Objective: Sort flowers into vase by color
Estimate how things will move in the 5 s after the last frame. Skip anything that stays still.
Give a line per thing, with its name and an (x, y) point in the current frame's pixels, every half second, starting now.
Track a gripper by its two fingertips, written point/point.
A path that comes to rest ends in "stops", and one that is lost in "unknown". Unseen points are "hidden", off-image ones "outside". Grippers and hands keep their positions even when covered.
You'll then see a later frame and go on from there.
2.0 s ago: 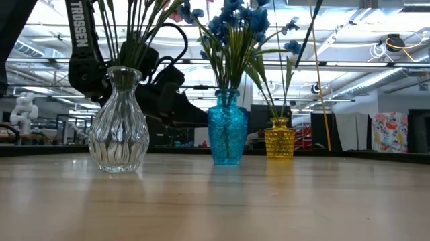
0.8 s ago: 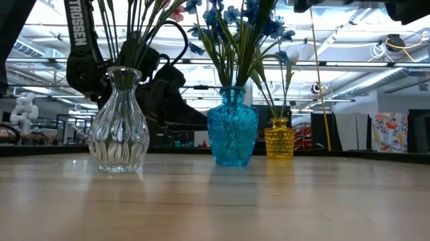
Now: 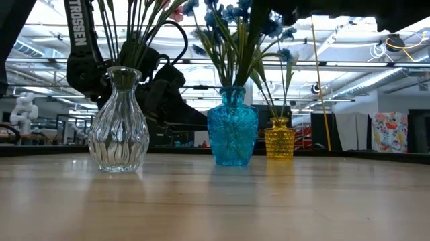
blue flower sprig: (251, 44) (253, 46) (254, 48) (257, 47) (260, 44) (262, 43) (265, 41) (280, 42) (292, 46) stops
robot's right gripper: outside (244, 7)/(244, 8) (245, 5)/(244, 10) outside outside outside/(269, 2) outside/(296, 4) outside outside outside/(413, 17) (303, 62)/(315, 79)

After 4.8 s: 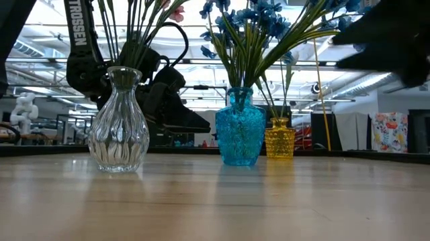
blue flower sprig: (291, 47) (287, 46) (278, 46) (274, 46) (267, 46) (258, 46) (255, 47) (261, 47) (264, 48) stops
robot's left gripper: (209, 129)/(207, 124) (209, 129)/(207, 124) (209, 129)/(207, 124) (209, 129)/(207, 124) (209, 128)/(207, 123) (209, 128)/(207, 123) (209, 128)/(207, 123) (204, 127)/(203, 121) (196, 133)/(196, 128) (195, 133)/(191, 125) (201, 124)/(198, 117)
robot's right gripper: (337, 41)/(340, 63) (296, 56)/(313, 69) (283, 44)/(298, 53) (280, 50)/(285, 53) (274, 55)/(275, 55) (266, 58)/(266, 58) (256, 63)/(257, 63) (284, 68)/(289, 76) (288, 123)/(293, 123) (274, 125)/(275, 125) (266, 127)/(266, 127)

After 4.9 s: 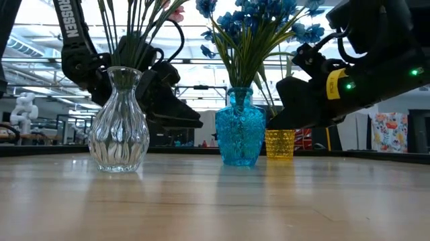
blue glass vase: (241, 127) (237, 127) (234, 127) (230, 127) (227, 127) stops
blue flower sprig: (267, 49) (257, 48) (249, 47) (244, 47) stops
robot's left gripper: (200, 125)/(196, 117) (203, 121)/(199, 113) (203, 122)/(199, 114) (202, 123)/(198, 115) (200, 124)/(195, 115) (199, 128)/(193, 119) (188, 142)/(187, 136) (175, 100)/(174, 96) (159, 55)/(158, 54) (143, 71)/(142, 70) (138, 82)/(137, 81)
robot's right gripper: (268, 127)/(268, 127) (260, 123)/(260, 123) (255, 124)/(256, 124) (250, 125)/(250, 125) (250, 123)/(250, 123) (247, 122)/(247, 122) (279, 111)/(279, 111) (333, 28)/(333, 28) (349, 17)/(349, 17) (347, 41)/(347, 41) (343, 53)/(343, 53)

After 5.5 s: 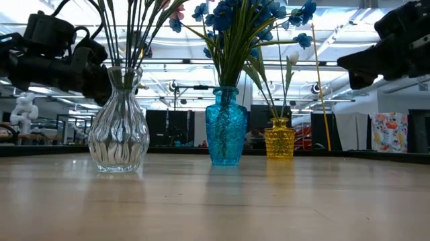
robot's left gripper: (137, 91)/(137, 90) (140, 76)/(140, 75) (133, 71)/(133, 70) (128, 77)/(127, 76) (122, 66)/(122, 65) (114, 63)/(114, 62) stops
robot's right gripper: (338, 62)/(338, 62) (337, 60)/(337, 60) (334, 68)/(334, 68) (334, 71)/(334, 71) (334, 70)/(334, 70) (333, 66)/(333, 66) (334, 47)/(334, 47) (334, 57)/(334, 57) (338, 62)/(338, 62) stops

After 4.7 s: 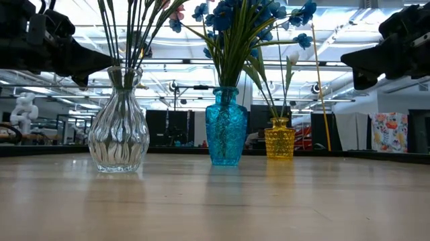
robot's left gripper: (114, 65)/(114, 64) (111, 63)/(110, 62) (112, 64)/(111, 63) (107, 60)/(107, 60) (102, 57)/(102, 56) stops

